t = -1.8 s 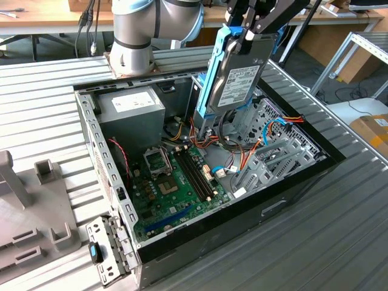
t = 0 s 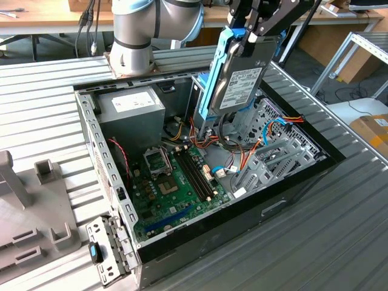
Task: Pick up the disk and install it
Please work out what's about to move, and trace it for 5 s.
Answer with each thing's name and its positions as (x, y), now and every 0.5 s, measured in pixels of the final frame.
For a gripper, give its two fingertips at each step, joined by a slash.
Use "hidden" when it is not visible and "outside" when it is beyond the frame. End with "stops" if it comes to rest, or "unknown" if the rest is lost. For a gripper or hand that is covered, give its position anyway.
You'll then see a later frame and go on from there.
hard disk in blue caddy: (240, 73) (242, 75) (245, 77) (246, 79) (247, 79) (249, 80) (250, 81) (250, 81) (251, 81) (254, 85) (258, 88)
gripper: (232, 44)/(243, 54) (234, 46)/(245, 56) (237, 48)/(248, 59) (238, 49)/(249, 60) (238, 49)/(249, 60) (240, 50)/(251, 60) (241, 50)/(252, 61) (241, 50)/(252, 61) (241, 51)/(252, 61) (245, 54)/(256, 64) (248, 57)/(260, 68)

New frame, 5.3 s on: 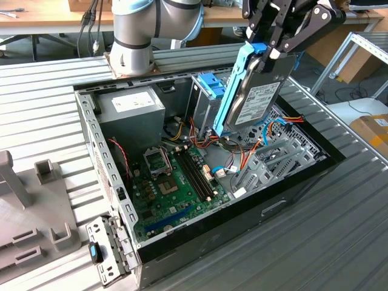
hard disk in blue caddy: (259, 89) (264, 93) (269, 97) (275, 100) (281, 104) (287, 107) (291, 108) (294, 108) (297, 108) (300, 108) (301, 109)
gripper: (250, 58)/(262, 69) (255, 63)/(268, 74) (260, 67)/(272, 79) (267, 73)/(280, 85) (273, 78)/(286, 91) (282, 76)/(295, 89) (288, 79)/(302, 91) (292, 81)/(305, 93) (301, 80)/(315, 91) stops

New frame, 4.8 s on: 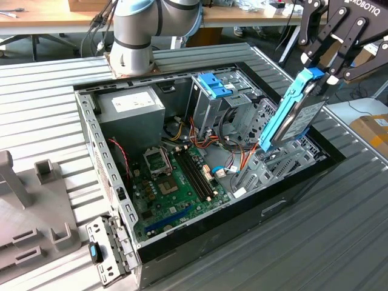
hard disk in blue caddy: (301, 108) (301, 110) (301, 112) (300, 115) (300, 117) (299, 120) (298, 121) (298, 121) (298, 121) (297, 122) (296, 124)
gripper: (303, 80)/(316, 92) (305, 81)/(318, 92) (303, 85)/(316, 96) (302, 88)/(315, 99) (301, 91)/(313, 102) (301, 93)/(313, 104) (300, 95)/(311, 106) (299, 95)/(311, 106) (299, 96)/(310, 107) stops

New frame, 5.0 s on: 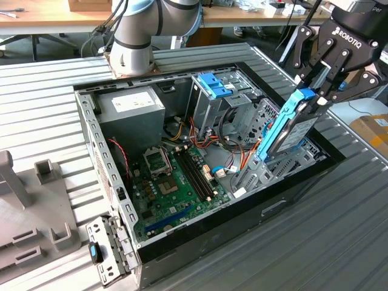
hard disk in blue caddy: (296, 124) (295, 125) (294, 127) (293, 127) (292, 130) (290, 132) (289, 134) (287, 137) (284, 140) (282, 144) (266, 170)
gripper: (297, 98)/(309, 109) (296, 100)/(307, 111) (294, 103)/(306, 114) (294, 103)/(305, 114) (293, 105)/(304, 116) (292, 106)/(303, 117) (288, 111)/(299, 122) (287, 113)/(298, 124) (285, 117)/(295, 128) (282, 121)/(292, 132) (280, 119)/(294, 134)

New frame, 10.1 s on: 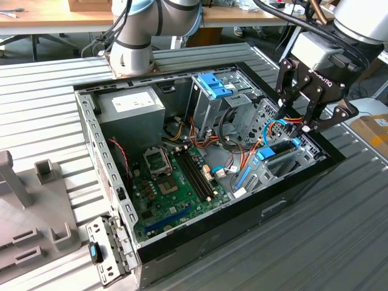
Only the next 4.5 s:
gripper: (280, 118)/(295, 134) (281, 118)/(297, 133) (284, 116)/(301, 131) (288, 115)/(304, 130) (290, 113)/(306, 128) (291, 113)/(308, 127) stops

